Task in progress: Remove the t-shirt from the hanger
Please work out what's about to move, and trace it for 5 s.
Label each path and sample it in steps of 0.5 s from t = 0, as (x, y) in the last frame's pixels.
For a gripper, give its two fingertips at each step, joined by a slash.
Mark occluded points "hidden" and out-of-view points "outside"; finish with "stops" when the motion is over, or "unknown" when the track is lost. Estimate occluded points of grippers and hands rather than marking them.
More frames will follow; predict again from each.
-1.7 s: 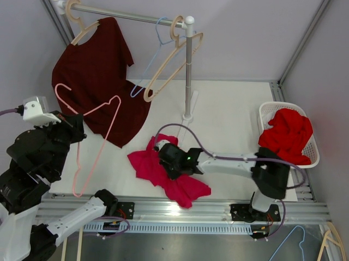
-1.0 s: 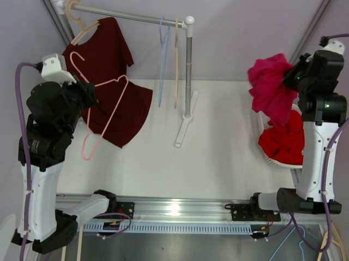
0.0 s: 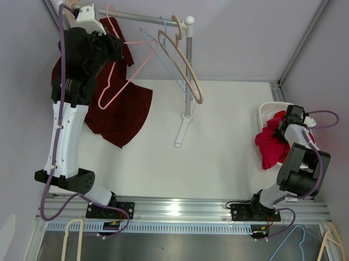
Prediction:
crimson t-shirt: (274, 140) (275, 140) (275, 140) (278, 140) (279, 140) (279, 140) (280, 140) (282, 139) stops
pink wire hanger: (123, 60) (125, 56) (128, 53) (139, 55) (144, 59) (143, 60) (145, 59) (145, 57) (146, 55) stops
robot's left gripper: (122, 41)/(122, 41) (122, 35)/(122, 35) (126, 32)/(126, 32) (145, 37)/(145, 37) (148, 35)/(151, 36) (119, 29)/(142, 30) (61, 27)/(85, 21) (77, 42)/(95, 36) (79, 30)/(97, 26) (72, 22)/(93, 20) (74, 20)/(86, 19)
robot's right gripper: (281, 139)/(281, 139) (283, 119)/(295, 135) (291, 104)/(305, 121) (278, 97)/(293, 112) (276, 96)/(292, 111) (273, 95)/(289, 110) (267, 84)/(284, 97) (257, 76)/(274, 88) (248, 76)/(265, 87) (248, 70)/(265, 80) (242, 71)/(260, 80)

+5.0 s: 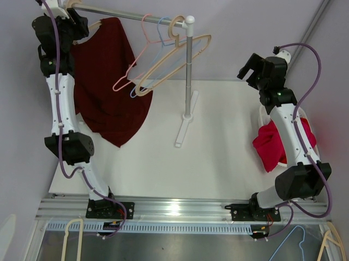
maroon t-shirt: (103, 83) (106, 83) (107, 83) (108, 83) (110, 83) (110, 83) (111, 85) (119, 98) (124, 104) (127, 115) (131, 121)
beige plastic hanger: (83, 39) (86, 39) (87, 40) (88, 40) (89, 40) (90, 39) (89, 39) (92, 46) (90, 48) (93, 65) (98, 74)
robot's left gripper: (75, 20)/(86, 19) (82, 20)/(83, 20) (84, 19)/(84, 19) (85, 18)/(85, 18) (86, 17)/(86, 17) (87, 12)/(87, 12) (87, 15)/(87, 15) (94, 30)/(94, 30) (80, 20)/(80, 20) (84, 40)/(84, 40) (90, 52)/(90, 52)
robot's right gripper: (242, 71)/(259, 80) (240, 71)/(258, 80) (239, 71)/(257, 80) (238, 71)/(256, 80) (238, 71)/(256, 80) (238, 72)/(256, 81) (236, 75)/(254, 83) (230, 75)/(250, 81) (195, 93)/(214, 87) (155, 134)/(167, 117) (134, 141)/(144, 121)

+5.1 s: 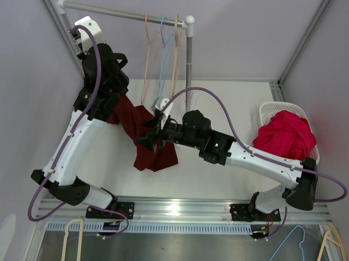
maroon t-shirt: (133, 122) (135, 127) (142, 141) (138, 138) (135, 142) (142, 151) (139, 151) (147, 146) (198, 117) (265, 91) (283, 108)
beige plastic hanger: (99, 75) (100, 73) (103, 71) (94, 90) (78, 140) (81, 149) (67, 150) (69, 144) (79, 138) (88, 125) (92, 97)
robot's left gripper: (90, 51)/(90, 51) (87, 47)/(87, 47) (88, 43)/(88, 43) (86, 47)/(86, 47) (71, 96)/(71, 96) (82, 106)/(82, 106) (52, 106)/(52, 106) (57, 101)/(57, 101) (72, 96)/(72, 96) (78, 85)/(78, 85) (80, 58)/(80, 58)
robot's right gripper: (135, 138)/(142, 125) (141, 141)/(141, 141) (156, 162)/(156, 162) (151, 167)/(151, 167) (146, 161)/(146, 161) (138, 162)/(151, 151) (133, 168)/(146, 156) (140, 169)/(140, 168) (177, 136)/(178, 136) (286, 66)/(287, 66) (310, 98)/(310, 98)

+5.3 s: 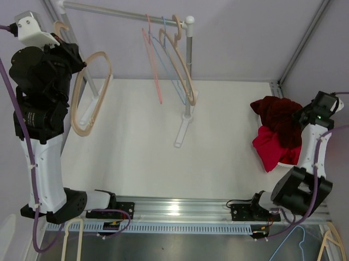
beige plastic hanger: (89, 84) (92, 78) (99, 72) (109, 63) (115, 57) (122, 50) (128, 51) (132, 51) (134, 50) (134, 54) (137, 52)
robot's left gripper: (74, 45)/(74, 45) (77, 41)/(77, 41) (94, 45)/(94, 45) (105, 32)/(105, 32) (114, 27)/(114, 27) (121, 18)/(121, 18) (131, 21)/(131, 21) (134, 26)/(140, 27) (121, 29)/(142, 32) (102, 76)/(125, 74) (109, 126)/(127, 125)
robot's right gripper: (298, 118)/(298, 118) (288, 129)/(288, 130) (288, 111)/(301, 127) (281, 91)/(298, 106) (264, 85)/(283, 96) (257, 85)/(277, 95) (256, 85)/(276, 94) (255, 85)/(274, 94) (253, 85)/(272, 94) (245, 88)/(265, 94) (236, 116)/(254, 121)

